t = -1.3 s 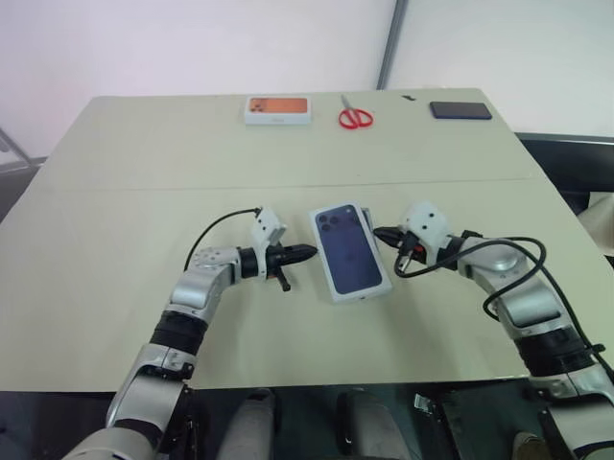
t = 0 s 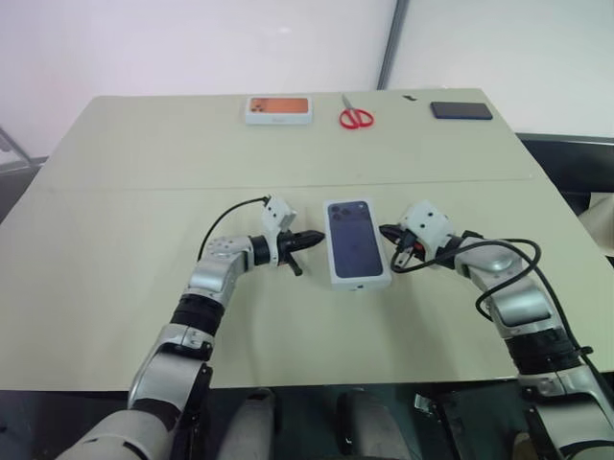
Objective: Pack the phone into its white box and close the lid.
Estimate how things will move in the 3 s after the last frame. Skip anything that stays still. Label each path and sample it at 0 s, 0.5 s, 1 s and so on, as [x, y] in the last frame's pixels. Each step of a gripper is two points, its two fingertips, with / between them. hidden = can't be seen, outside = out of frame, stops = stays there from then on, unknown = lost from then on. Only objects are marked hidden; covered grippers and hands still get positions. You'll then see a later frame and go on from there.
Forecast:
left gripper: [324, 235]/[322, 237] [327, 235]/[325, 237] [328, 234]/[326, 236] [323, 228]/[321, 230] [338, 212]/[336, 214] [343, 235]/[342, 237] [329, 238]/[316, 223]
right gripper: [379, 228]/[381, 229] [383, 235]/[385, 236] [383, 233]/[385, 234] [395, 212]/[398, 213] [366, 228]/[369, 228] [364, 235]/[366, 234] [361, 250]/[373, 229]

